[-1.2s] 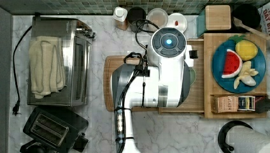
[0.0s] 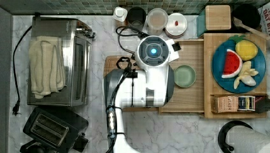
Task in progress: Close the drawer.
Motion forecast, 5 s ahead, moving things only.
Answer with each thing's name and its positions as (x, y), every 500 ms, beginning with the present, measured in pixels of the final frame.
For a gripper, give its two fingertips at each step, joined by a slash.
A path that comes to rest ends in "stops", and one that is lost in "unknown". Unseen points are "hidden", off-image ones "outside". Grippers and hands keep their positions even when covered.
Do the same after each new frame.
wooden drawer with black handle: (184, 76) (184, 76) (184, 76) (184, 76) (184, 76) (186, 76) (195, 76) (209, 76) (223, 76) (227, 76) (227, 76)
small green bowl: (184, 76) (184, 76) (184, 76) (184, 76) (184, 76) (186, 76) (195, 76) hidden hidden hidden hidden
gripper: (150, 64)/(146, 63) (135, 64)/(131, 64) (127, 75)/(124, 75) (129, 79)/(125, 80) (133, 81)/(130, 81) (144, 80)/(141, 81) (153, 79)/(150, 80) (170, 82)/(167, 83) (186, 81)/(183, 81) (188, 80)/(185, 80) (188, 79)/(185, 80)

